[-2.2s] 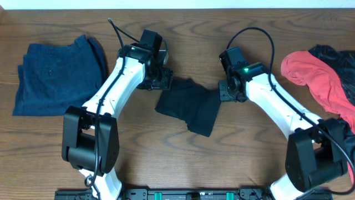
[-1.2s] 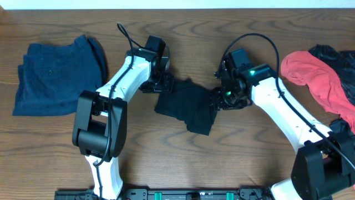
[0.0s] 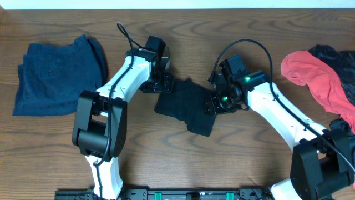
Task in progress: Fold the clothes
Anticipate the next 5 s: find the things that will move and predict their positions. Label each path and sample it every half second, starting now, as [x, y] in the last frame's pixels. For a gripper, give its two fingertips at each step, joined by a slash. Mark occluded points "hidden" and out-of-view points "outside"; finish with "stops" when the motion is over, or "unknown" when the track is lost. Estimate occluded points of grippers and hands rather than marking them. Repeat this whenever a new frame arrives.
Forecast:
black garment: [189, 105] [192, 106] [194, 107] [195, 110] [194, 111] [192, 114] [197, 107] [197, 107] [197, 107] [197, 107] [188, 101]
robot's left gripper: [156, 87]/[171, 88] [158, 91]/[171, 92] [157, 102]/[169, 101] [152, 100]/[165, 97] [153, 82]/[167, 81] [158, 102]/[171, 103] [158, 122]/[167, 122] [150, 91]/[166, 90] [168, 88]/[186, 91] [184, 95]/[193, 98] [183, 93]/[184, 93]
robot's right gripper: [207, 110]/[214, 109] [228, 99]/[228, 99] [228, 105]/[234, 105] [229, 106]/[236, 106] [203, 120]/[209, 118] [209, 134]/[216, 133] [219, 105]/[231, 103] [221, 101]/[237, 98] [221, 104]/[237, 103] [224, 105]/[240, 105] [226, 108]/[242, 108]

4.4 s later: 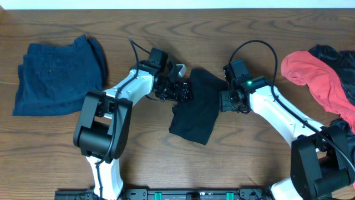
black garment: [197, 107] [199, 107] [146, 81] [104, 59] [75, 58] [69, 67] [66, 72] stops
robot's left gripper: [180, 93]/[193, 96] [189, 96]/[189, 96] [142, 68]/[143, 68] [93, 45]/[94, 45] [48, 47]/[49, 47] [22, 68]/[34, 64] [31, 55]/[43, 49] [66, 71]/[74, 64] [65, 62]/[79, 53] [120, 61]/[145, 61] [125, 90]/[152, 93]
robot's right gripper: [223, 105]/[239, 104] [225, 107]/[241, 107] [232, 104]/[249, 104] [233, 105]/[250, 105] [234, 105]/[251, 105] [234, 107]/[252, 107] [234, 107]/[252, 107] [235, 107]/[252, 107] [233, 105]/[252, 106] [230, 81]/[253, 86] [260, 88]/[285, 97]

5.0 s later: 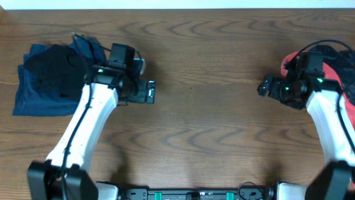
robot's left gripper: [125, 90]/[152, 93] [111, 90]/[142, 94] [112, 96]/[142, 100] [114, 97]/[143, 100] [116, 99]/[145, 101] [118, 100]/[145, 102] [118, 100]/[145, 102] [118, 100]/[145, 102] [115, 105]/[144, 107] [96, 131]/[125, 129] [93, 113]/[123, 112]
robot's right gripper: [260, 88]/[285, 97] [275, 104]/[306, 112] [278, 120]/[309, 128] [273, 132]/[304, 141] [266, 123]/[298, 124] [256, 110]/[288, 105] [252, 114]/[283, 108] stops

